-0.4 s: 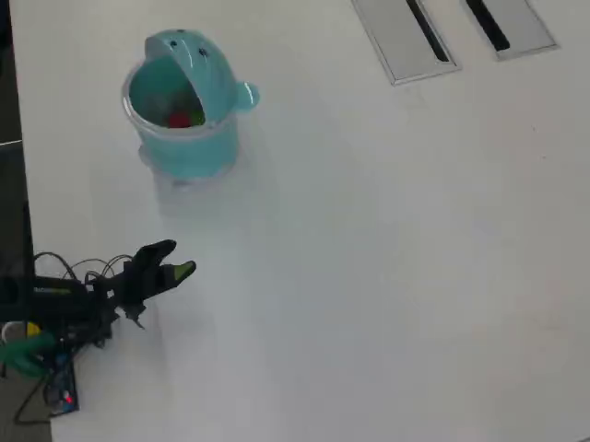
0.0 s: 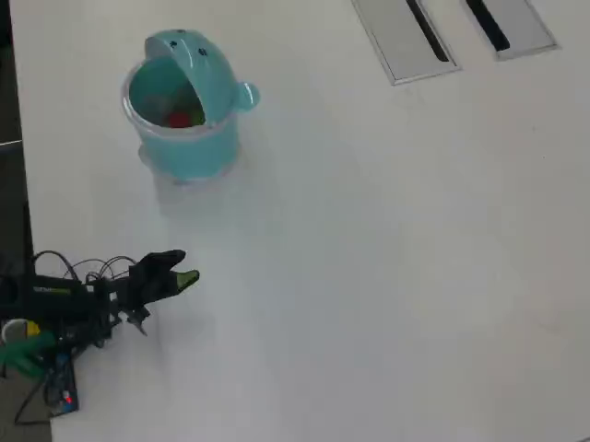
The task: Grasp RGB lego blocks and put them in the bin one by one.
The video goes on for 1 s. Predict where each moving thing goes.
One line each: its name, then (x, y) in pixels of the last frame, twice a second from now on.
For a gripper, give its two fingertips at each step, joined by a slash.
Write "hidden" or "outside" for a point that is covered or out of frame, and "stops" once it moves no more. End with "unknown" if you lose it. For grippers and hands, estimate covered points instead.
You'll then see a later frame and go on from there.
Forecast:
gripper: (189, 254)/(196, 269) (198, 268)/(194, 283) (197, 279)/(188, 293)

